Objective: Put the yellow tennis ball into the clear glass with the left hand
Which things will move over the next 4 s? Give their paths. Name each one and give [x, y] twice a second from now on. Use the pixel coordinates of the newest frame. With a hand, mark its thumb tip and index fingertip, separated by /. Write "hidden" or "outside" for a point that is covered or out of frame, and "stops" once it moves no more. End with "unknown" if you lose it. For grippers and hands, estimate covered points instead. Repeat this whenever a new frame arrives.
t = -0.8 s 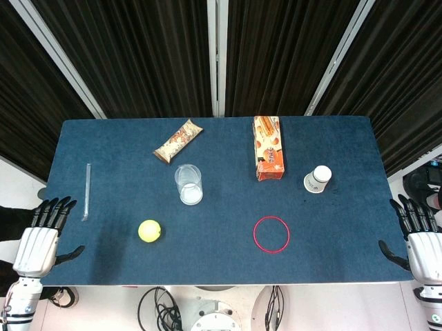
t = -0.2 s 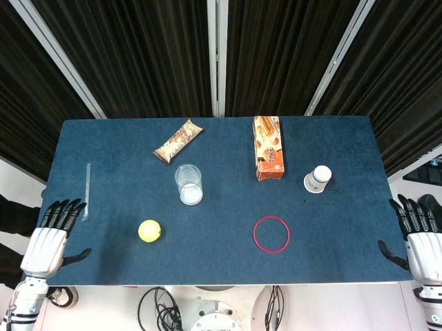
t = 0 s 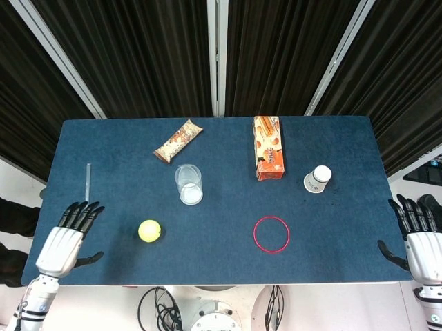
yellow tennis ball: [149, 231] [149, 231] [150, 231] [147, 228] [148, 205] [165, 176] [185, 176] [188, 188] [188, 192]
left robot hand: [104, 253]/[104, 207] [131, 255]/[141, 212] [150, 253]/[163, 217] [150, 244]/[160, 217] [153, 218]/[159, 195] [173, 187]/[177, 166] [191, 188]/[199, 161] [191, 191]/[202, 155] [131, 210]/[135, 173]
right robot hand: [378, 241]/[388, 199] [382, 241]/[392, 200] [386, 242]/[397, 200] [387, 241]/[398, 200] [385, 240]/[397, 200] [385, 240]/[396, 199] [388, 239]/[400, 198] [390, 239]/[404, 198] [385, 238]/[395, 197]

